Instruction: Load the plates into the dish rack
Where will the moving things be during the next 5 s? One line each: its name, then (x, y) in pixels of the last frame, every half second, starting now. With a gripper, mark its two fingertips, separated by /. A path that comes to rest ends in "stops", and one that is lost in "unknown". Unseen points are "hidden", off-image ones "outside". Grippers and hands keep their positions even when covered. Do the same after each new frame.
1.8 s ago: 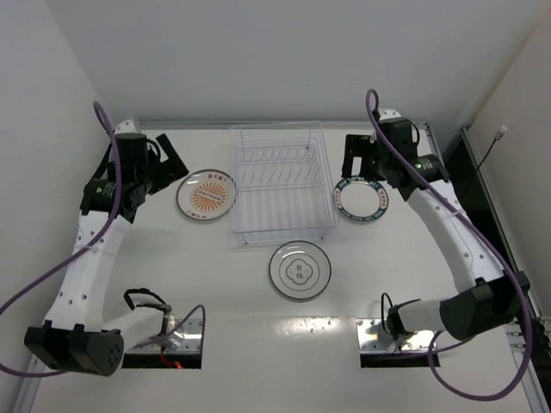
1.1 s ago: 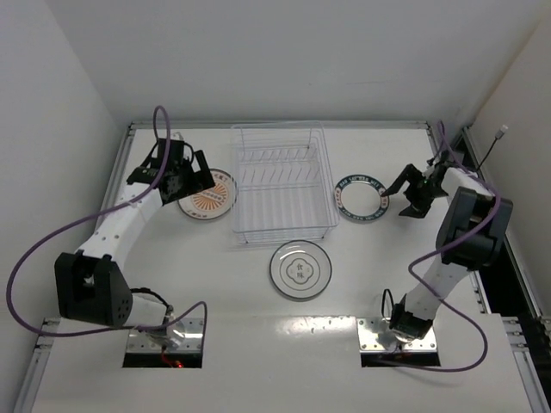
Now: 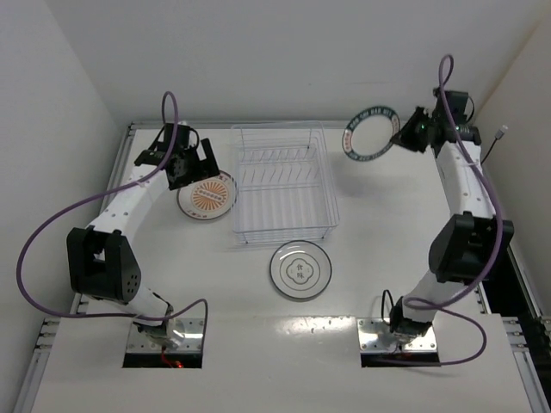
green-rimmed white plate: (371, 133) (341, 127) (328, 137) (318, 145) (314, 153) (313, 156) (313, 156) (313, 156) (313, 156) hidden hidden
orange sunburst plate: (207, 194) (207, 194) (207, 194) (207, 194) (207, 194) (209, 193) (208, 188) (203, 153) (258, 160) (301, 152) (312, 146)
robot's left gripper: (190, 183)/(217, 174) (183, 185)/(211, 177) (180, 189)/(209, 180) (178, 191)/(207, 183) (174, 196)/(201, 185) (182, 220)/(200, 202) (190, 202)/(190, 202) (183, 167)/(183, 167) (247, 171)/(247, 171) (237, 168)/(252, 156) (191, 184)/(214, 171)
robot's right gripper: (391, 140)/(391, 140) (360, 125)/(360, 125) (346, 136)/(346, 136) (331, 138)/(331, 138) (313, 161)/(320, 159) (344, 113)/(354, 113) (361, 125)/(372, 126) (326, 134)/(345, 138) (301, 145)/(311, 153) (321, 146)/(321, 146) (325, 117)/(326, 117)

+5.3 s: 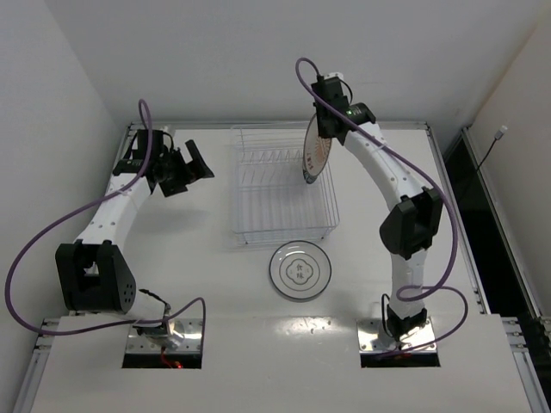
orange sunburst plate: (318, 144) (311, 149) (303, 155) stops
white plate with black characters: (300, 270) (300, 270) (300, 270) (300, 270) (300, 270) (297, 268) (297, 260) (318, 222) (328, 119) (307, 134) (294, 150)
robot's left gripper: (189, 187)/(213, 174) (187, 189)/(211, 177) (186, 192)/(210, 180) (182, 190)/(207, 177) (183, 185)/(208, 173) (184, 185)/(208, 173) (183, 185)/(206, 173) (183, 184)/(207, 171) (179, 183)/(205, 171) (178, 190)/(204, 179) (181, 192)/(206, 180)
robot's right gripper: (331, 129)/(331, 129) (316, 135)/(316, 135) (299, 149)/(316, 145) (331, 217)/(356, 222) (322, 271)/(338, 283) (318, 271)/(328, 281) (319, 271)/(319, 271) (353, 231)/(353, 231) (344, 120)/(344, 120) (321, 124)/(321, 124) (300, 142)/(300, 142)

